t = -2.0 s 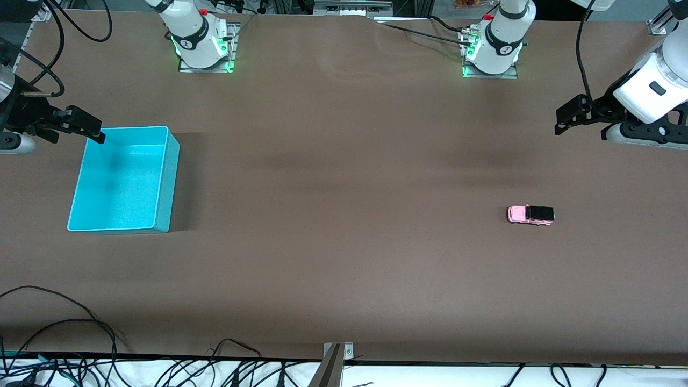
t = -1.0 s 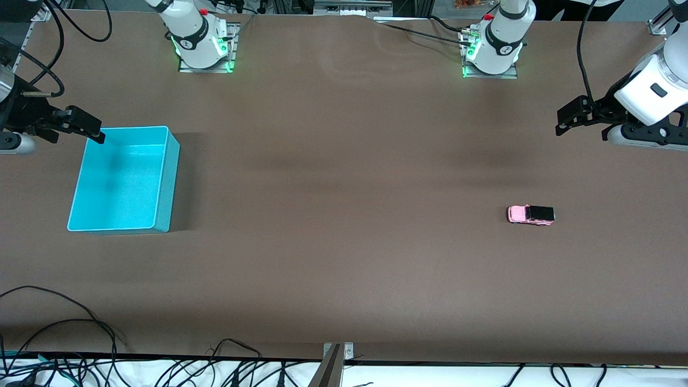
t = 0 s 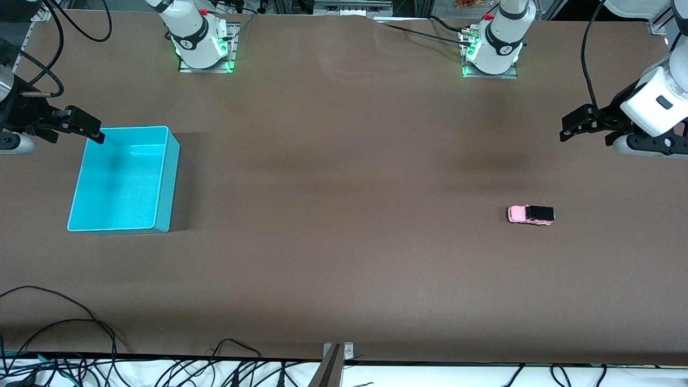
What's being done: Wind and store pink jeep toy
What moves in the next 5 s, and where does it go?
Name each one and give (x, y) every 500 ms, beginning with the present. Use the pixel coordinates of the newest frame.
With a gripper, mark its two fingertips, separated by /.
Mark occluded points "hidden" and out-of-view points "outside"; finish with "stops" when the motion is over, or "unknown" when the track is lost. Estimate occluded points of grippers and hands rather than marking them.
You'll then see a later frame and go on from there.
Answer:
robot's left gripper: (563, 137)/(604, 141) (566, 139)/(607, 143) (576, 137)/(615, 153) (584, 148)/(615, 175) (572, 172)/(588, 206) (554, 191)/(562, 222) (545, 201)/(547, 231) (536, 201)/(538, 228) (529, 202)/(531, 225) (529, 207)/(530, 222) (534, 207)/(536, 221)

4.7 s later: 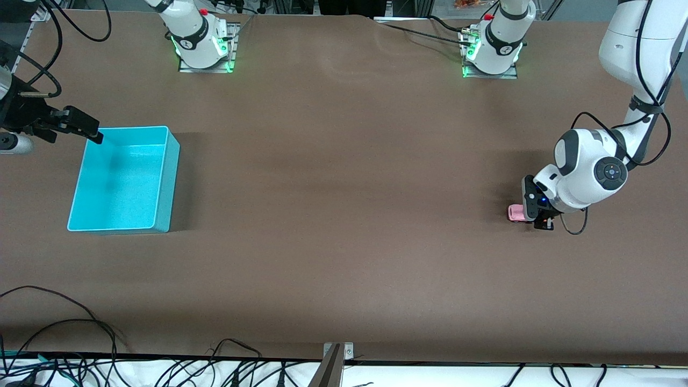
pink toy jeep: (531, 215) (549, 212) (572, 207) (596, 202) (603, 200) (589, 199) (554, 197) (495, 192) (424, 187) (348, 180) (273, 174)
robot's left gripper: (529, 207)/(531, 222) (540, 206)/(542, 220) (571, 200)/(573, 214) (597, 196)/(599, 210) (603, 195)/(605, 209) (618, 186)/(622, 214) (632, 182)/(644, 211) (615, 175)/(635, 202) (599, 168)/(625, 190) (578, 153)/(612, 171) (564, 139)/(603, 154)

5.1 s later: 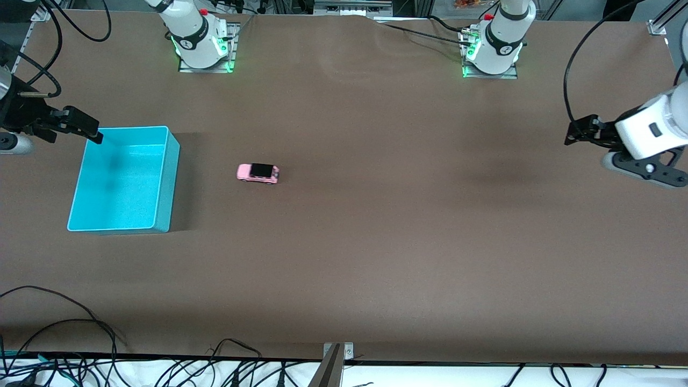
pink toy jeep: (258, 173) (231, 170) (204, 168) (204, 168) (204, 168) (204, 168) (204, 168) (204, 168) (204, 168) (206, 172) (202, 176)
robot's left gripper: (570, 141)/(609, 154) (580, 148)/(621, 158) (580, 130)/(623, 139) (577, 130)/(620, 139) (573, 134)/(616, 144) (573, 133)/(616, 142) (573, 133)/(616, 142) stops
robot's right gripper: (56, 138)/(99, 139) (56, 138)/(99, 139) (68, 136)/(110, 136) (98, 169)/(134, 153) (138, 184)/(159, 156) (175, 184)/(186, 155) (189, 180)/(197, 152) (194, 179)/(202, 153) (205, 180)/(209, 160) (209, 180)/(212, 166) (204, 184)/(207, 169)

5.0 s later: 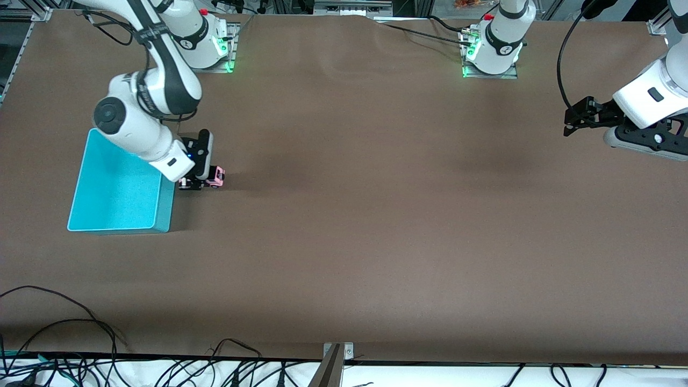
pink toy jeep: (202, 176) (167, 166) (132, 155) (134, 149) (138, 152) stops
robot's right gripper: (204, 184)/(207, 169) (146, 175)/(149, 158) (136, 163)/(137, 147) (138, 157)/(139, 142) (141, 159)/(142, 144) (136, 170)/(138, 143) (119, 179)/(127, 149) (79, 173)/(108, 148) (46, 165)/(87, 155) (27, 152)/(71, 150) (33, 110)/(78, 110)

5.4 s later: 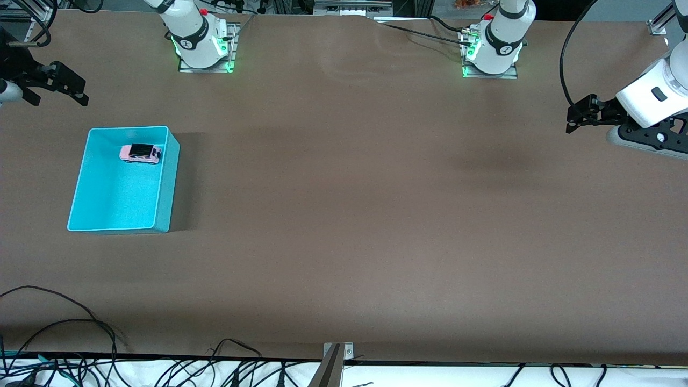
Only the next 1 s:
robot's right gripper: (40, 103)/(84, 103) (42, 121)/(86, 121) unknown

